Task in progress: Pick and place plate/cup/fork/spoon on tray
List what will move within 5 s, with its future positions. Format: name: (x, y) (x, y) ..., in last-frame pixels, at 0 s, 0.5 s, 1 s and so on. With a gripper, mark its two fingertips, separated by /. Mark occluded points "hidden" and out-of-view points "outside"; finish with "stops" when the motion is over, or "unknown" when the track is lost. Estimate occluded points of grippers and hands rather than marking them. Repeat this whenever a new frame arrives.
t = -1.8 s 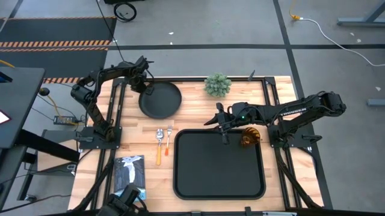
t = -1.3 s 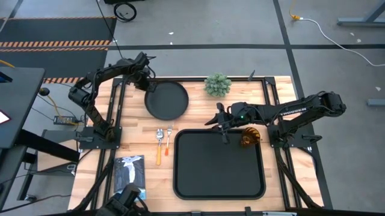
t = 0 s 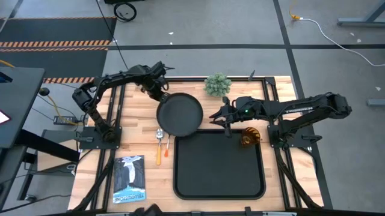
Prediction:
black round plate: (179, 115) (191, 131) (201, 146) (214, 163) (220, 168) (225, 170) (227, 171) (227, 172) (227, 172) (227, 172) (231, 172)
robot's left gripper: (163, 101)/(163, 101) (174, 115)/(174, 115) (186, 127)/(186, 127) (201, 141)/(201, 141) (209, 145)/(209, 145) (212, 147)/(212, 147) (213, 150)/(213, 150) (211, 147)/(213, 151) (198, 156)/(198, 159) (199, 171)/(198, 174) (203, 172)/(203, 174)
robot's right gripper: (209, 123)/(209, 119) (219, 115)/(219, 111) (221, 113)/(222, 109) (228, 111)/(228, 107) (230, 114)/(230, 109) (230, 115)/(230, 110) (230, 117)/(230, 113) (230, 118)/(230, 113) (230, 119)/(229, 114) (230, 113)/(230, 108) (230, 114)/(231, 109)

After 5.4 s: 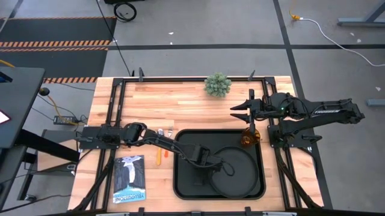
robot's left gripper: (203, 170)/(203, 172) (189, 152)/(188, 154) (187, 146)/(186, 148) (183, 142)/(182, 144) (177, 135)/(177, 138) (166, 132)/(167, 134) (165, 135)/(166, 135) (169, 138)/(172, 138) stops
robot's right gripper: (231, 114)/(231, 109) (230, 115)/(230, 111) (230, 116)/(230, 111) (230, 118)/(230, 113) (230, 117)/(230, 112) (230, 120)/(230, 115) (231, 133)/(230, 128) (233, 135)/(231, 130) (235, 139)/(232, 134) stops

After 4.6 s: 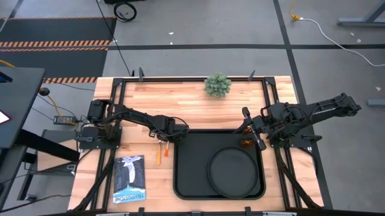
fork with orange handle: (168, 140) (168, 140) (170, 133) (180, 144) (191, 155) (199, 165) stops
robot's left gripper: (169, 140)/(172, 140) (170, 139)/(171, 139) (172, 131)/(173, 131) (183, 139)/(184, 139) (193, 153)/(194, 153) (200, 162)/(200, 162) (201, 165)/(201, 165) (201, 165)/(202, 165) (195, 162)/(199, 163) (167, 152)/(168, 153) (157, 145)/(159, 145)
robot's right gripper: (235, 139)/(233, 134) (235, 139)/(233, 134) (235, 140)/(233, 135) (238, 138)/(236, 133) (241, 136)/(239, 132) stops

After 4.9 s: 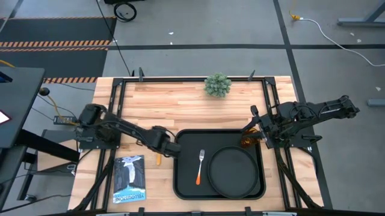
spoon with yellow handle: (159, 146) (160, 146) (160, 146) (161, 146) (174, 146) (189, 158) (189, 163) stops
robot's left gripper: (158, 146)/(159, 146) (156, 145)/(162, 146) (158, 147)/(162, 147) (161, 147)/(163, 147) (175, 146)/(176, 146) (189, 158)/(191, 158) (192, 164)/(194, 165) (189, 165)/(192, 165) (187, 165)/(192, 166) (198, 146)/(201, 150) (207, 119)/(207, 123)
robot's right gripper: (243, 136)/(241, 132) (242, 137)/(240, 132) (242, 137)/(240, 132) (242, 137)/(240, 132) (242, 137)/(240, 132) (242, 137)/(240, 132) (242, 137)/(240, 133) (242, 137)/(240, 133) (243, 138)/(240, 133) (241, 134)/(240, 129) (244, 120)/(244, 114)

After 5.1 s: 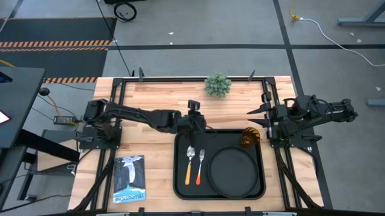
robot's left gripper: (205, 116)/(204, 121) (191, 126)/(191, 128) (174, 129)/(174, 129) (154, 123)/(154, 123) (151, 124)/(151, 124) stops

